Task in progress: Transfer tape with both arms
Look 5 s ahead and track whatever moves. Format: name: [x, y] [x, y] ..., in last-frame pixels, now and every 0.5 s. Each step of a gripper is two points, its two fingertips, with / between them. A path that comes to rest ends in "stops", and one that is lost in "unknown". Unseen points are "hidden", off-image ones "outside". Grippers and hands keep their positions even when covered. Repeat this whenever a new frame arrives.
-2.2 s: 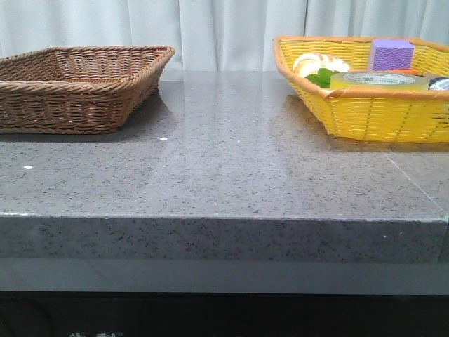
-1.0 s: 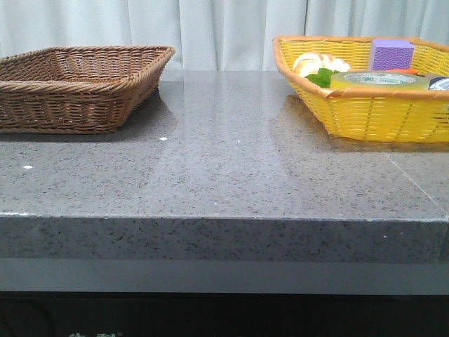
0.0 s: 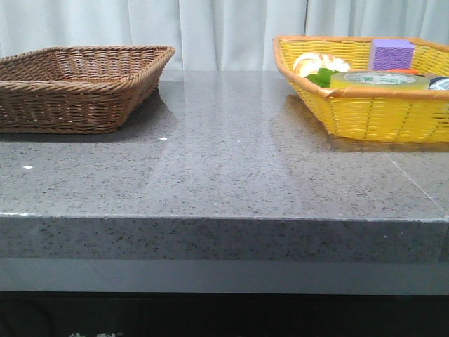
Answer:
yellow tape roll: [380, 98] [380, 98] [380, 98] [380, 98] [380, 97] [383, 76] [390, 20] hidden [212, 63] [206, 115] [208, 121]
robot's right gripper: outside outside outside outside [395, 50]/[422, 49] [380, 96]/[397, 95] [398, 39]/[410, 39] outside [217, 68]/[228, 65] [221, 109]/[230, 103] [212, 82]/[231, 74]

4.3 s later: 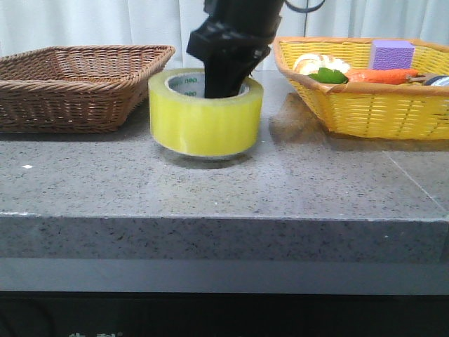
yellow tape roll: [206, 113] [208, 119] [210, 125] [211, 129] [211, 129] [211, 129] [211, 129] [211, 129] [214, 124] [205, 7] [77, 0]
robot's left gripper: outside outside outside outside outside outside/[164, 9] [216, 72]/[239, 89] [226, 130]/[248, 150] [229, 132]/[238, 139] [224, 13]/[235, 15] outside
robot's right gripper: [217, 100]/[226, 95] [217, 109]/[232, 100] outside outside outside outside stops

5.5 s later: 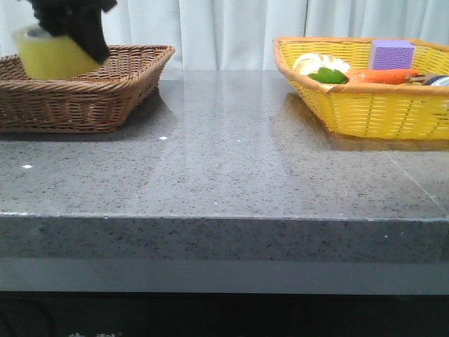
yellow tape roll: [58, 51] [67, 80] stops
robot's left gripper: [84, 50]/[95, 52] [87, 77]/[104, 81] outside outside outside outside stops

